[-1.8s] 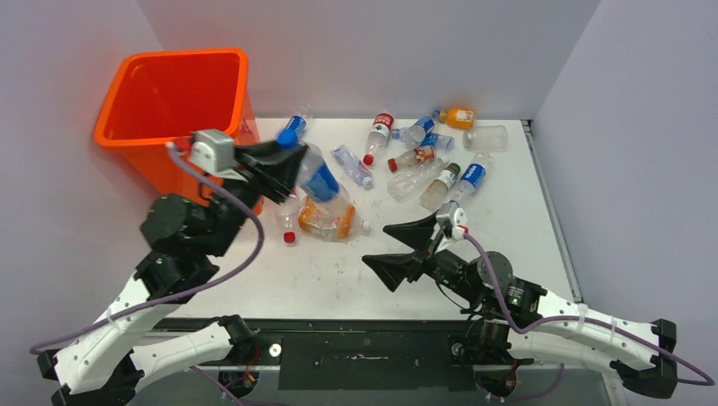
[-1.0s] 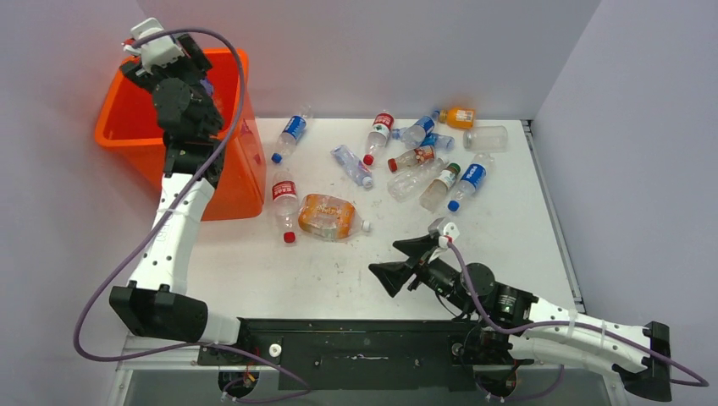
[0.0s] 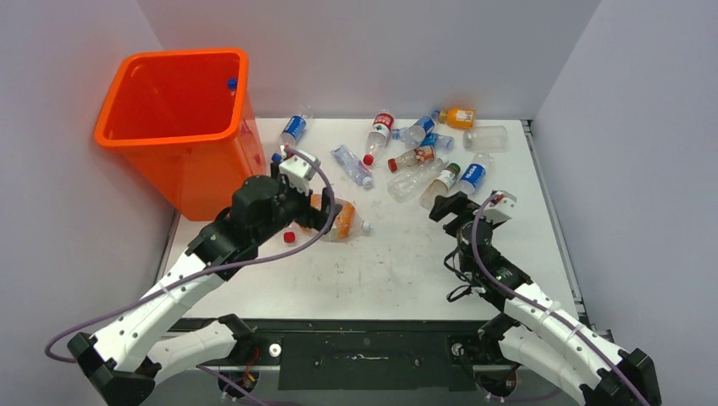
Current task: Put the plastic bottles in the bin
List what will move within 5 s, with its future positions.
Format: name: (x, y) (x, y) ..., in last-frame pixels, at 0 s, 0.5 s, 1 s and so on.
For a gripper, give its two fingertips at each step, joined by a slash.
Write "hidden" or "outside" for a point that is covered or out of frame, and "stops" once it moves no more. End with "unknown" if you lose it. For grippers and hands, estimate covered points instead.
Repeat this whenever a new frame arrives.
Pepsi bottle with blue cap: (470, 181) (470, 181) (470, 181) (470, 181) (463, 173) (428, 176) (385, 214) (374, 233) (371, 236) (369, 238) (362, 237)
robot's left gripper: (308, 186)/(341, 204) (284, 199)/(317, 214) (278, 198)/(312, 212) (281, 199)/(314, 215) (280, 199)/(313, 215) (286, 203)/(318, 222) (320, 223)/(337, 264) (354, 229)/(350, 260) (375, 224)/(363, 251) (372, 230)/(370, 243) (364, 237)/(370, 252)
robot's right gripper: (437, 198)/(465, 211) (461, 193)/(479, 215) (453, 186)/(471, 207) (450, 191)/(463, 207) (448, 199)/(454, 206) (428, 199)/(434, 202) (406, 256)/(412, 253) (401, 271)/(406, 268) (400, 274)/(405, 269) (397, 272)/(412, 256) (418, 249)/(431, 228)

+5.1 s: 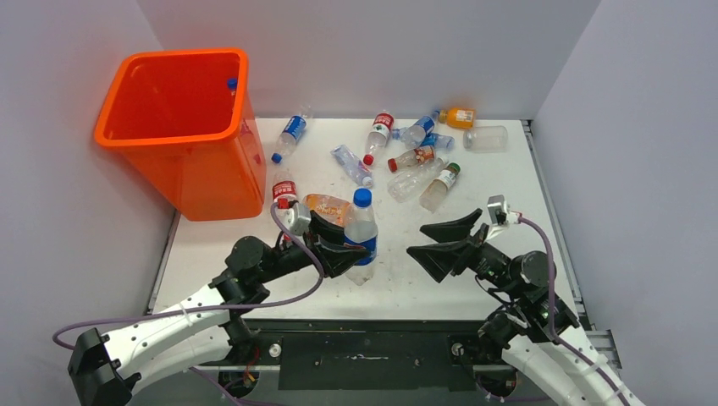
Pepsi bottle with blue cap: (360, 237) (361, 224) (361, 224) (366, 237) (365, 243) (337, 211) (287, 161) (184, 77) hidden (215, 116) hidden
robot's left gripper: (365, 236)/(370, 249) (369, 225)/(371, 233) (363, 224)/(364, 245) (323, 184)/(338, 206) (350, 185)/(371, 202) (362, 193)/(368, 200) (245, 110)/(261, 114) (138, 31)/(159, 26) (153, 40)/(199, 16) (239, 77)/(296, 74) (337, 158)/(374, 182)
robot's right gripper: (408, 247)/(420, 227) (376, 268)/(381, 243) (339, 283)/(348, 263) (350, 289)/(363, 268) (354, 287)/(368, 268) (349, 296)/(372, 265) (367, 292)/(388, 269) (358, 305)/(378, 282) (359, 310)/(378, 287) (370, 288)/(396, 271) (386, 235)/(416, 231)

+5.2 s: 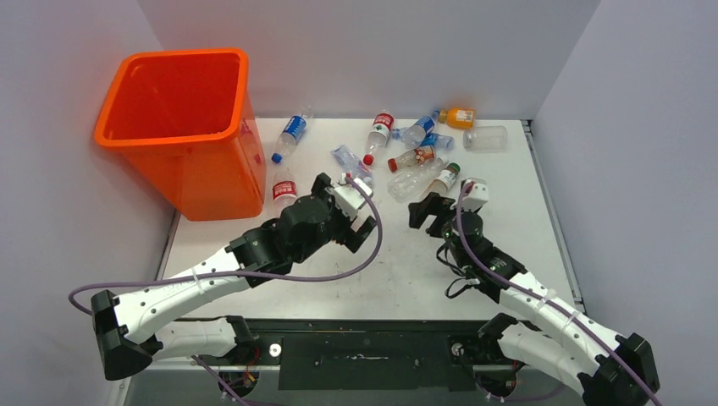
green-capped bottle: (440, 187) (440, 187) (440, 187) (440, 187) (442, 189) (430, 195) (405, 227) (387, 248) (383, 253) (380, 253) (352, 221)
robot's left gripper: (340, 194)/(369, 222) (335, 222)/(359, 255) (323, 215)/(349, 245) (323, 214)/(351, 244) (326, 215)/(353, 246) (317, 211)/(348, 242) (328, 227)/(350, 270) (355, 210)/(374, 235) (377, 215)/(388, 229) (382, 220)/(387, 227) (354, 202)/(362, 211)
robot's right gripper: (411, 205)/(441, 210) (461, 188)/(483, 207) (446, 183)/(467, 202) (437, 179)/(459, 197) (435, 188)/(446, 195) (420, 192)/(434, 194) (397, 249)/(407, 239) (382, 262)/(387, 249) (378, 266)/(383, 253) (374, 271)/(385, 246) (383, 256)/(401, 239)

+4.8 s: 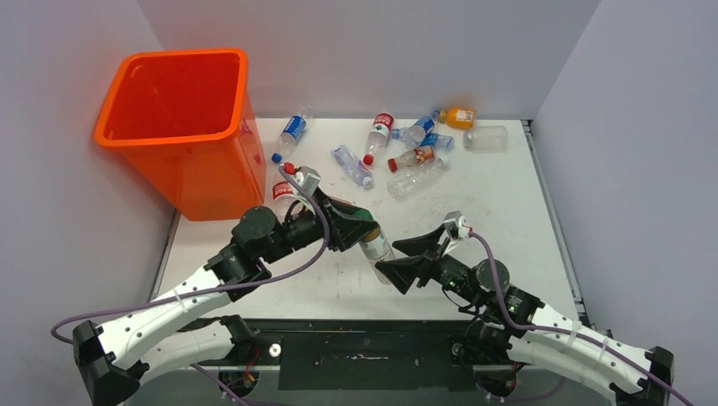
green-capped bottle: (376, 246) (301, 170) (246, 113) hidden hidden hidden (228, 137) stops
robot's left gripper: (369, 212)/(376, 221) (322, 175)/(334, 185) (190, 60)/(213, 57) (169, 48)/(189, 41) (166, 60)/(212, 41) (270, 110)/(316, 129) (308, 225)/(335, 246) (293, 214)/(325, 231) (288, 211)/(321, 227) stops
robot's right gripper: (377, 262)/(393, 242) (390, 250)/(410, 236) (415, 247)/(436, 243) (400, 258)/(422, 252) (401, 261)/(424, 253) (391, 250)/(419, 241) (372, 239)/(400, 234) (364, 221)/(385, 226) (362, 217)/(377, 225) (360, 215)/(367, 221) (360, 220)/(364, 224)

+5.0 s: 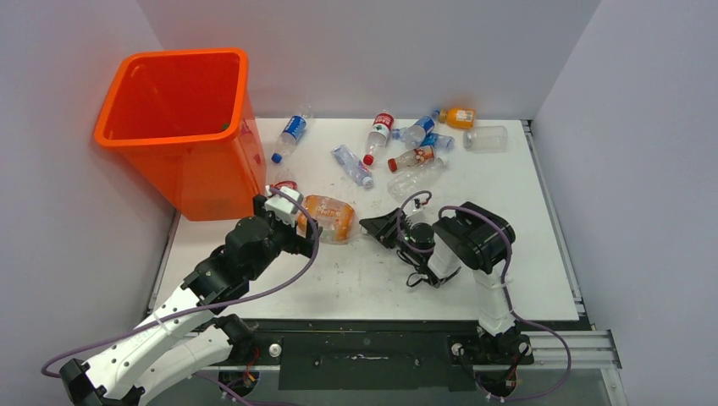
large orange-label bottle: (331, 220) (342, 222) (353, 236) (365, 280) (379, 289) (382, 291) (376, 287) (371, 290) (370, 296) (361, 276) (354, 256)
robot's left gripper: (287, 211)/(321, 227) (286, 212)/(319, 229) (308, 214)/(333, 245) (362, 238)/(362, 276) (366, 258)/(360, 291) (363, 245)/(364, 278) (370, 250)/(365, 284) (373, 254)/(362, 290) (375, 267)/(370, 281) (360, 247)/(359, 266) (345, 224)/(346, 241)
robot's right gripper: (361, 221)/(365, 225) (377, 220)/(382, 223) (381, 223)/(390, 218) (386, 256)/(391, 244) (385, 264)/(388, 250) (383, 258)/(385, 244) (380, 253)/(381, 239) (369, 249)/(369, 236) (367, 249)/(367, 236) (381, 251)/(389, 217) (378, 274)/(382, 244)

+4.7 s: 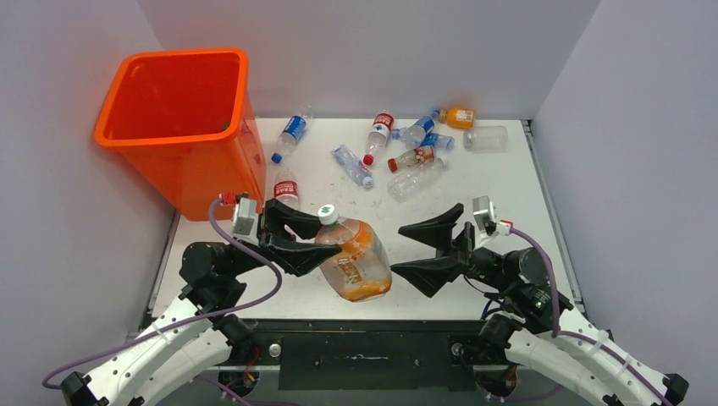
large orange-label bottle: (352, 256) (355, 257) (352, 257) (351, 251) (322, 215) (248, 119) (211, 73) hidden hidden hidden hidden
robot's left gripper: (340, 225)/(341, 243) (345, 223)/(346, 240) (319, 191)/(329, 220) (339, 201)/(351, 209) (331, 199)/(338, 204) (201, 78)/(215, 75) (151, 41)/(165, 34) (201, 39)/(255, 28) (308, 167)/(344, 188) (289, 213)/(321, 234) (273, 216)/(309, 227)
robot's right gripper: (391, 264)/(398, 229) (369, 277)/(369, 253) (362, 277)/(365, 260) (359, 270)/(366, 254) (354, 275)/(368, 245) (378, 254)/(398, 232) (373, 260)/(396, 246) (384, 254)/(410, 243) (403, 227)/(435, 227) (440, 190)/(466, 206) (344, 231)/(372, 230)

